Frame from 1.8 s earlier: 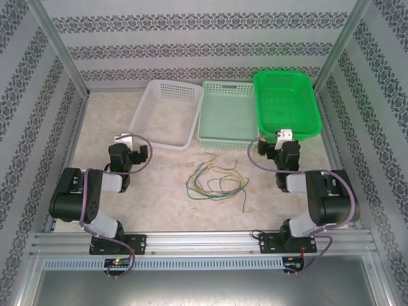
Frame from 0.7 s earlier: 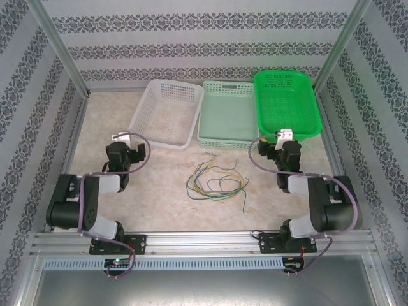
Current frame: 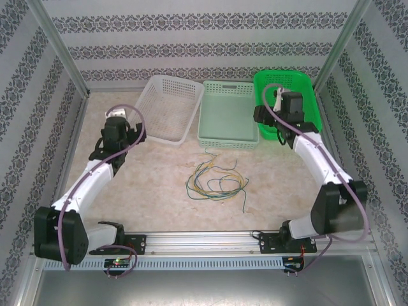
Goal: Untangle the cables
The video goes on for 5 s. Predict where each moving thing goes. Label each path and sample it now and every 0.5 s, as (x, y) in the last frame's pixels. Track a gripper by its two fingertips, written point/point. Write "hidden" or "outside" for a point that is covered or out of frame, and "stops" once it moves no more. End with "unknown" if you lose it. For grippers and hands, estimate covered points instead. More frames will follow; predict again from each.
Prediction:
white perforated basket: (166, 110) (166, 110) (161, 116) (154, 126) stops
pale green basket: (228, 115) (228, 115) (222, 115) (212, 117) stops
bright green basket: (287, 105) (287, 105) (279, 105) (267, 104) stops
green cable: (220, 187) (220, 187) (220, 187) (220, 187) (220, 187) (220, 187) (220, 187) (220, 184) (219, 180) (219, 178) (219, 176)
robot's left gripper: (115, 130)/(139, 127) (152, 126)/(171, 130) (164, 135)/(181, 136) (167, 142)/(186, 142) (156, 139)/(177, 139) (171, 148)/(190, 151) (175, 148)/(192, 151) (175, 146)/(193, 149) (181, 149)/(198, 153) (206, 146)/(220, 159) (231, 160)/(240, 171)
robot's right gripper: (259, 112)/(276, 114) (253, 118)/(268, 120) (246, 123)/(252, 123) (233, 128)/(245, 127) (245, 149)/(262, 150) (250, 176)/(265, 177) (244, 181)/(260, 181) (245, 173)/(247, 173) (249, 152)/(249, 152) (244, 145)/(244, 145) (242, 143)/(243, 143)

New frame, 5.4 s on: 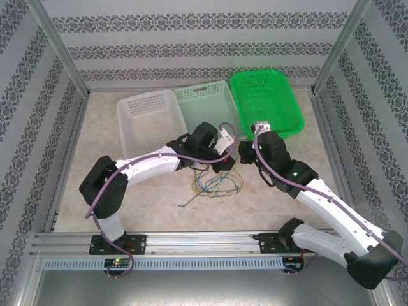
green cable: (219, 175) (218, 168) (218, 162) (217, 156) (222, 142) (198, 128) (160, 123) (154, 122) (160, 125) (163, 134) (163, 135)
green cable: (210, 188) (212, 187) (212, 185) (209, 180) (210, 179) (211, 180) stops
yellow cable: (216, 182) (216, 180) (215, 178) (213, 174) (215, 171) (217, 170) stops
yellow cable: (220, 182) (221, 180) (221, 178) (220, 174) (227, 169) (231, 167) stops
blue cable: (216, 180) (215, 178) (215, 177) (214, 173) (216, 170) stops
robot's left gripper: (236, 164)/(236, 164) (235, 153)/(235, 153) (236, 150)/(237, 150) (236, 147)/(236, 148) (230, 117)/(231, 117) (207, 99)/(208, 99) (151, 95)/(152, 95) (153, 102)/(154, 102) (157, 110)/(158, 109) (149, 116)/(168, 110) (163, 128)/(183, 127)
robot's right gripper: (241, 143)/(244, 143) (241, 167)/(257, 166) (230, 174)/(243, 172) (230, 173)/(232, 172) (233, 178)/(234, 178) (235, 182)/(235, 182) (236, 182)/(237, 182) (236, 181)/(237, 181) (237, 181)/(237, 181) (236, 180)/(241, 180) (243, 180)/(247, 180)

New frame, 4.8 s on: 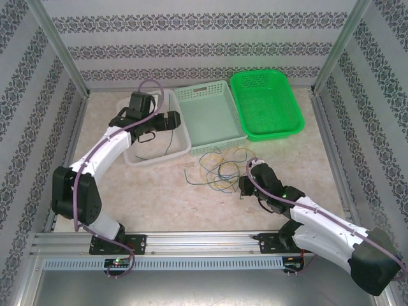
white perforated basket: (154, 128) (154, 132) (154, 137) (155, 147) (155, 149) (154, 150) (154, 150) (154, 150) (148, 143) (142, 136) (136, 128)
green cable: (163, 134) (164, 137) (165, 142) (166, 150) (166, 152) (166, 153) (166, 153) (166, 153) (160, 147) (154, 142) (149, 136)
robot's left gripper: (157, 122)/(177, 120) (167, 134)/(187, 134) (175, 164)/(194, 163) (165, 160)/(187, 158) (174, 174)/(194, 174) (173, 177)/(195, 175) (137, 172)/(161, 167) (126, 192)/(148, 182) (126, 179)/(134, 175) (114, 150)/(121, 146) (104, 141)/(125, 132)
robot's right gripper: (241, 180)/(243, 180) (246, 182)/(255, 182) (250, 179)/(259, 180) (248, 175)/(258, 176) (246, 171)/(256, 171) (242, 169)/(252, 169) (224, 160)/(233, 158) (191, 161)/(198, 159) (185, 159)/(187, 159) (174, 145)/(177, 145) (158, 149)/(169, 148)

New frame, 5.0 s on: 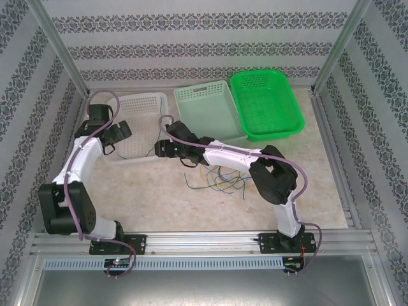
green cable: (215, 183) (215, 183) (215, 183) (215, 183) (215, 183) (213, 180) (200, 171) (171, 152) (152, 142) (141, 137) (138, 135)
yellow cable: (221, 171) (221, 171) (221, 171) (221, 171) (221, 171) (221, 171) (220, 171) (215, 173) (213, 173) stops
robot's left gripper: (103, 141)/(125, 131) (112, 133)/(136, 127) (137, 151)/(161, 149) (172, 186)/(193, 185) (184, 184)/(198, 182) (193, 175)/(193, 175) (173, 158)/(174, 159) (138, 136)/(139, 136) (113, 125)/(114, 125) (101, 116)/(102, 116) (117, 118)/(117, 118)
robot's right gripper: (158, 148)/(169, 148) (157, 142)/(172, 138) (188, 154)/(201, 150) (217, 171)/(230, 170) (217, 175)/(232, 174) (221, 178)/(235, 179) (222, 174)/(235, 177) stops

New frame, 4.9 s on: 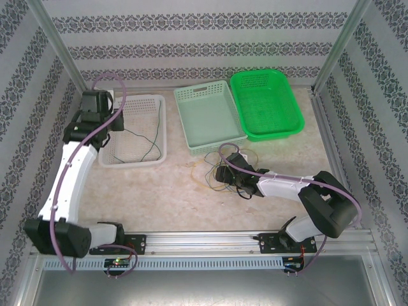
robot's left gripper: (113, 116)/(113, 116) (122, 117)/(124, 117) (114, 119)/(136, 119) (139, 117)/(164, 124) (163, 150)/(185, 159) (178, 166)/(197, 172) (183, 168)/(201, 172) (182, 183)/(198, 181) (188, 185)/(200, 182) (193, 186)/(197, 185) (191, 179)/(191, 179)
robot's right gripper: (221, 173)/(234, 176) (219, 171)/(232, 174) (219, 174)/(231, 175) (223, 172)/(236, 174) (241, 170)/(253, 173) (249, 171)/(262, 175) (244, 169)/(257, 171) (239, 168)/(253, 169) (242, 169)/(256, 171) (246, 169)/(260, 171) (244, 175)/(258, 177)

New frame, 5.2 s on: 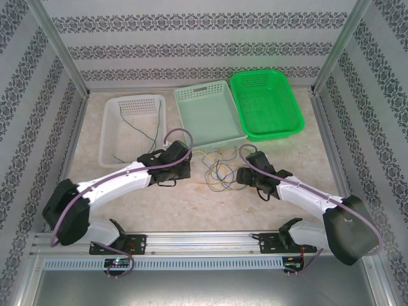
yellow cable: (205, 171) (194, 159) (189, 153) (188, 152) (187, 152) (189, 151) (191, 151) (209, 136) (233, 121) (236, 118) (237, 117)
robot's left gripper: (185, 171)/(185, 171) (176, 150)/(176, 150) (156, 134)/(156, 134) (160, 136)/(161, 136) (173, 138)/(174, 138) (178, 136)/(179, 136) (180, 137)/(180, 137) (160, 135)/(185, 139) (167, 141)/(191, 146) (193, 149)/(212, 157) (207, 155)/(220, 165)
robot's right gripper: (241, 175)/(255, 177) (239, 175)/(252, 176) (240, 174)/(251, 175) (235, 170)/(248, 170) (213, 168)/(228, 162) (184, 175)/(197, 163) (177, 161)/(179, 158) (192, 143)/(193, 142) (226, 94)/(227, 94) stops

